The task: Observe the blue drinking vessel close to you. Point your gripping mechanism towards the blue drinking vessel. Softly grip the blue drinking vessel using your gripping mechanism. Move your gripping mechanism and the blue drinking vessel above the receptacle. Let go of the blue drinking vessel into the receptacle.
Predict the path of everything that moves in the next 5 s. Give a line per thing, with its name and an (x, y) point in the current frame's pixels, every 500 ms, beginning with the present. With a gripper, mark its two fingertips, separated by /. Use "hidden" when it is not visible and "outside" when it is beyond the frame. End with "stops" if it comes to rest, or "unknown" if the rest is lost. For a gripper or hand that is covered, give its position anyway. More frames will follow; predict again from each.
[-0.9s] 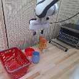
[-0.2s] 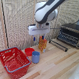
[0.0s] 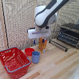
blue cup: (36, 57) (36, 57) (36, 57) (36, 57) (35, 57) (35, 52) (32, 45) (25, 39) (15, 43) (11, 53) (12, 58)
gripper: (43, 42)/(35, 43) (44, 50)/(36, 51) (44, 55)/(36, 55) (42, 57)/(37, 57) (39, 57)/(38, 57) (39, 51)/(39, 51) (37, 43)/(36, 43) (30, 39)/(29, 39) (20, 39)/(20, 40) (14, 53)/(13, 53) (15, 57)/(14, 57)

